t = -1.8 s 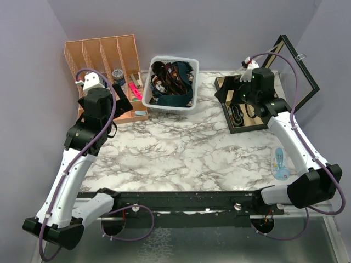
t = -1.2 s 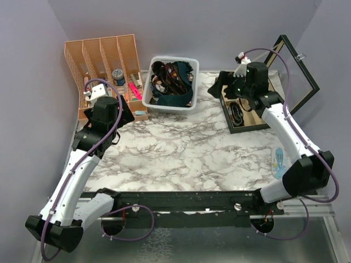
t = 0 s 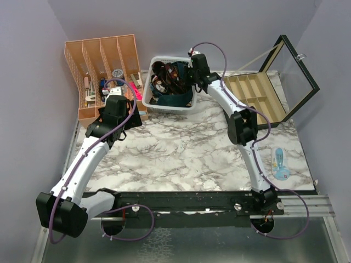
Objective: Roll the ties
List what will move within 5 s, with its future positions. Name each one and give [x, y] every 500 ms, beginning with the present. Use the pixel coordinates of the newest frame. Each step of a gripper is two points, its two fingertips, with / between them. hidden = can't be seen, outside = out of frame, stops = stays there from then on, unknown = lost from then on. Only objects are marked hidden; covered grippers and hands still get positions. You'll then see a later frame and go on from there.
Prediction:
dark green tie: [177, 92] [179, 87] [182, 91] [183, 94] [185, 93] [185, 92] [186, 89] [192, 79] [207, 111] [210, 133] [212, 154]
robot's left gripper: [117, 123]/[137, 119] [118, 123]/[138, 119] [118, 123]/[138, 119] [118, 123]/[138, 119] [117, 123]/[138, 119] [117, 123]/[137, 119] [116, 124]/[137, 120] [116, 124]/[136, 120] [116, 130]/[136, 125] [131, 144]/[148, 140] [144, 140]/[158, 137]
robot's right gripper: [182, 81]/[183, 81] [183, 65]/[185, 64] [177, 79]/[183, 78] [181, 88]/[191, 86] [187, 84]/[189, 84] [185, 85]/[186, 85] [186, 79]/[186, 79] [194, 48]/[194, 48] [212, 88]/[212, 88] [211, 147]/[211, 147] [213, 167]/[213, 167]

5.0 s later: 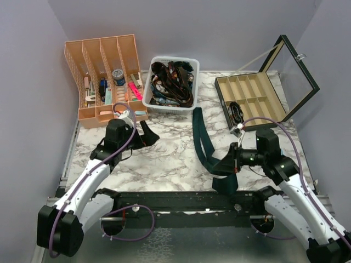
dark green tie: [212, 155] [217, 182] [214, 176] [213, 173] [210, 169] [198, 164] [193, 163] [193, 162] [191, 160] [189, 159] [188, 156]
robot's left gripper: [144, 140]/[158, 137] [174, 135]/[188, 140] [173, 144]/[186, 150] [177, 147]/[187, 155] [182, 149]/[182, 149] [152, 140]/[152, 140] [135, 149]/[135, 149] [131, 143]/[131, 143] [129, 140]/[129, 140] [127, 141]/[127, 141] [126, 141]/[126, 141]
robot's right gripper: [214, 167]/[214, 167] [218, 174]/[218, 174] [216, 170]/[216, 170] [216, 169]/[216, 168] [216, 166]/[216, 166] [210, 163]/[210, 163] [210, 156]/[219, 156] [226, 140]/[242, 141] [214, 171]/[226, 171] [208, 183]/[216, 181] [214, 178]/[214, 178]

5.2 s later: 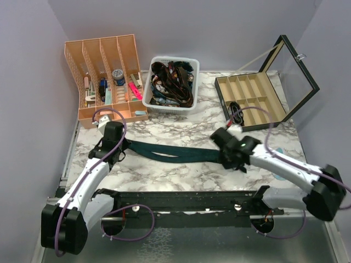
dark green tie: [188, 154] [193, 152] [198, 151] [198, 151] [197, 151] stops
robot's left gripper: [125, 141]/[125, 141] [126, 141]/[126, 141] [125, 142]/[125, 142] [120, 147]/[121, 147] [108, 150]/[121, 139] [106, 147]/[116, 135] [104, 148]/[115, 135] [104, 151]/[115, 139] stops
robot's right gripper: [223, 159]/[223, 159] [255, 145]/[256, 146] [252, 131]/[267, 139] [222, 131]/[235, 134] [171, 151]/[178, 143] [165, 158]/[166, 147] [161, 160]/[161, 154] [159, 155]/[159, 154] [159, 153]/[159, 151] [158, 149]/[158, 147] [160, 144]/[160, 141]

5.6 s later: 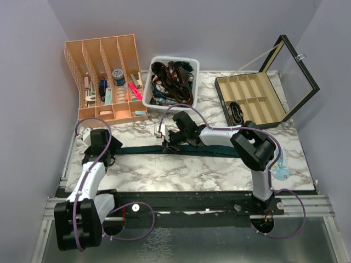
dark green tie: [195, 150] [195, 150] [195, 150] [195, 150] [195, 147] [197, 144] stops
robot's left gripper: [106, 155]/[117, 143] [106, 152]/[117, 141] [107, 147]/[118, 136] [110, 147]/[121, 136] [110, 147]/[121, 136] [110, 147]/[122, 136] [114, 153]/[124, 141] [114, 153]/[124, 142] [113, 155]/[121, 146] [107, 156]/[114, 146] [108, 158]/[114, 148]
robot's right gripper: [163, 152]/[163, 146] [162, 141]/[166, 136] [208, 146]/[218, 147] [232, 148]/[242, 153] [233, 147]/[242, 152] [240, 136]/[249, 141] [231, 117]/[240, 122] [172, 141]/[179, 138] [136, 155]/[137, 154] [126, 154]/[126, 154] [123, 154]/[124, 153]

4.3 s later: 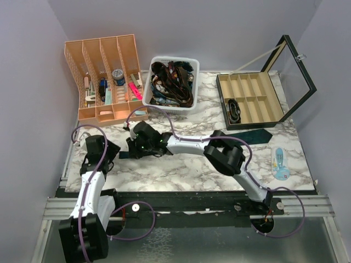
dark green tie: [198, 144] [198, 144] [198, 144] [198, 144] [198, 144] [199, 143] [200, 143] [200, 142] [200, 142] [203, 142] [207, 142]
robot's left gripper: [109, 156]/[117, 146] [107, 158]/[114, 148] [109, 157]/[115, 148] [114, 151]/[119, 145] [114, 153]/[121, 145] [115, 154]/[123, 146] [120, 148]/[126, 143] [121, 146]/[127, 142] [125, 143]/[126, 142] [130, 137]/[130, 137] [139, 135]/[139, 135]
robot's right gripper: [129, 157]/[129, 156] [125, 155]/[126, 155] [124, 152]/[125, 151] [128, 144]/[130, 143] [136, 152]/[137, 152] [141, 148]/[141, 148] [141, 146]/[141, 146] [142, 145]/[143, 144] [142, 144]/[142, 144] [142, 144]/[142, 144] [149, 141]/[150, 140]

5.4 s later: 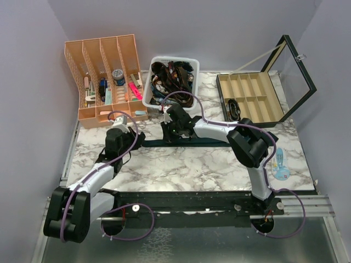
robot's left gripper: [144, 136]/[144, 136] [153, 138]/[153, 138] [163, 142]/[163, 142] [163, 138]/[164, 138] [163, 136]/[163, 136] [161, 137]/[161, 137] [161, 139]/[167, 139] [158, 130]/[167, 129] [134, 136]/[147, 131] [135, 140]/[147, 134] [137, 142]/[149, 135]
robot's right gripper: [163, 141]/[164, 141] [163, 142]/[164, 141] [168, 139]/[170, 138] [174, 136]/[177, 135] [172, 138]/[175, 137] [171, 138]/[173, 137] [170, 137]/[173, 136] [170, 134]/[176, 134] [163, 135]/[169, 135] [162, 137]/[165, 137] [165, 138]/[166, 138]

